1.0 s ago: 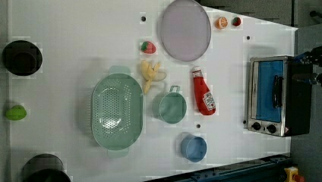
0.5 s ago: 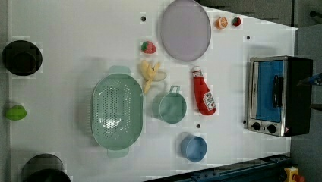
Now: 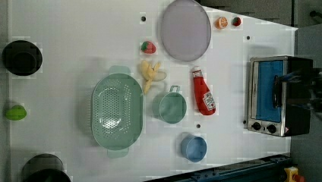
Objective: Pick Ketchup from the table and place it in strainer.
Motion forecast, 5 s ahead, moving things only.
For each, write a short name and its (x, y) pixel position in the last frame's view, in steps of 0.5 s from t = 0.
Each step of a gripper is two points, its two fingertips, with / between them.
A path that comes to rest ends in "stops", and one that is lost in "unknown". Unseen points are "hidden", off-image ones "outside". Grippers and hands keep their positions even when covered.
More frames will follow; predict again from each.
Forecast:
red ketchup bottle: (203, 94) (203, 94) (203, 94) (203, 94) (202, 93) (203, 91) (222, 90) (236, 81) (198, 91) (140, 113) (120, 114)
robot gripper: (279, 79)/(287, 102) (230, 97)/(248, 103) (218, 97)/(235, 100) (204, 100)/(220, 99) (196, 101)/(209, 101) (196, 100)/(208, 100) (215, 100)/(227, 100) (225, 93)/(239, 93) (187, 105)/(202, 106) (129, 126)/(143, 128) (108, 124)/(122, 124)

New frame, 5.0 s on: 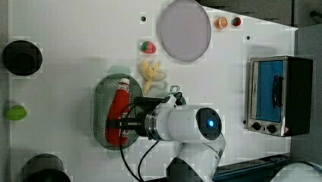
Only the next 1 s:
robot gripper: (106, 124)/(121, 124) (145, 114)/(163, 122) (184, 104)/(206, 119)

